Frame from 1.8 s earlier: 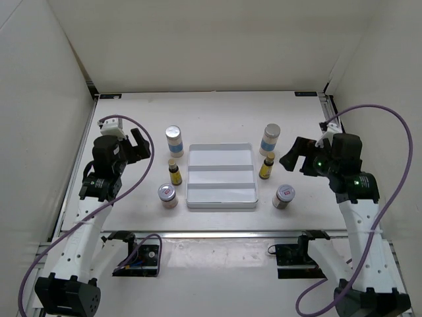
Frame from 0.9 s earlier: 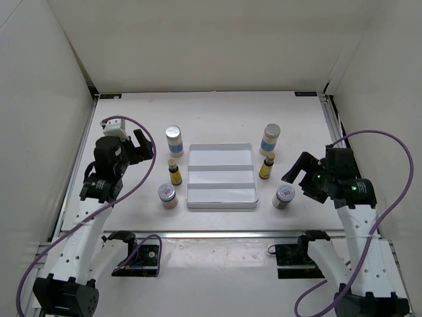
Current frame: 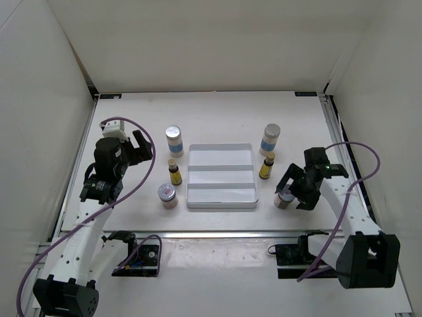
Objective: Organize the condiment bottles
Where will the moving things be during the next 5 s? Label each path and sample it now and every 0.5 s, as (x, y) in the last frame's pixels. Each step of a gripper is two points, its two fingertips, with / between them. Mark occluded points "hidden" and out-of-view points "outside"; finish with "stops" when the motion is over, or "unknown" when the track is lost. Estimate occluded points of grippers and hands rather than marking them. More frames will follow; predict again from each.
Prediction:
short spice jar with red-marked lid: (285, 197) (274, 190) (261, 184) (248, 189) stops
short spice jar with red-marked lid: (167, 196) (167, 196) (167, 196) (167, 196) (167, 196) (167, 196) (167, 196) (180, 193) (195, 190) stops
robot's left gripper: (127, 148)/(149, 144) (126, 148)/(148, 143) (127, 148)/(149, 143) (131, 157)/(152, 150) (148, 183)/(167, 175) (156, 199)/(177, 192) (158, 196)/(174, 191) (170, 189)/(187, 186) (188, 190)/(205, 190) (188, 186)/(210, 186) (180, 164)/(203, 161)
robot's right gripper: (277, 192)/(297, 206) (280, 191)/(294, 201) (254, 181)/(270, 184) (239, 191)/(255, 191) (231, 181)/(255, 180) (232, 165)/(257, 164) (237, 167)/(262, 166) (244, 164)/(269, 163) (250, 164)/(276, 163) (257, 168)/(283, 169) (262, 162)/(286, 163)

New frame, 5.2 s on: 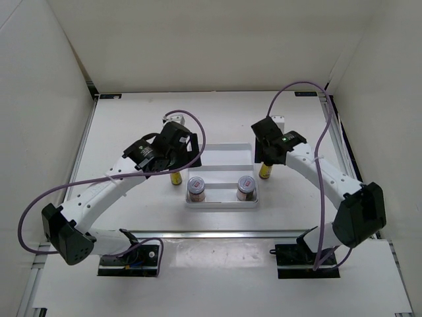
small yellow-label bottle: (266, 166) (268, 163) (249, 158) (247, 166) stops
small yellow-label bottle: (175, 172) (175, 172) (175, 172) (175, 172) (174, 171) (176, 168) (189, 153) (196, 168) stops
robot's left gripper: (176, 163)/(199, 161) (167, 160)/(190, 157) (159, 157)/(183, 153) (157, 168)/(180, 166) (160, 168)/(182, 166) (167, 167)/(175, 166) (182, 146)/(190, 146) (191, 164)/(199, 165) (189, 162)/(205, 164) (182, 144)/(205, 147) (148, 135)/(173, 133)
robot's right gripper: (263, 159)/(278, 160) (267, 157)/(275, 158) (249, 152)/(257, 151) (241, 161)/(257, 159) (239, 148)/(263, 145) (244, 146)/(269, 143) (247, 150)/(271, 146) (250, 156)/(274, 152) (250, 157)/(275, 153) (251, 156)/(276, 153) (258, 144)/(283, 143)

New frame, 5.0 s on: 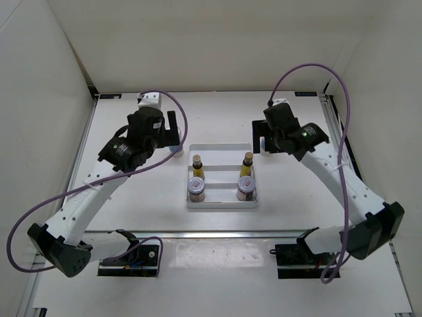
tall blue-label shaker: (270, 139) (270, 139) (272, 139) (256, 138) (245, 147) stops
tall blue-label shaker: (175, 141) (175, 141) (175, 141) (175, 141) (175, 141) (175, 141) (175, 141) (181, 138) (199, 136) (200, 147) (202, 147)
robot's left gripper: (150, 133)/(175, 132) (137, 141)/(160, 137) (141, 140)/(163, 136) (136, 141)/(159, 137) (137, 141)/(159, 136) (150, 132)/(171, 130) (165, 134)/(184, 134) (171, 130)/(185, 130) (195, 129)/(209, 131) (193, 137)/(210, 140) (165, 105)/(189, 108)
robot's right gripper: (258, 147)/(283, 145) (259, 124)/(282, 124) (267, 133)/(281, 134) (246, 124)/(261, 122) (237, 145)/(250, 142) (235, 133)/(259, 128) (239, 133)/(263, 128) (247, 138)/(271, 135) (250, 149)/(275, 145) (253, 148)/(278, 146) (253, 151)/(278, 149)

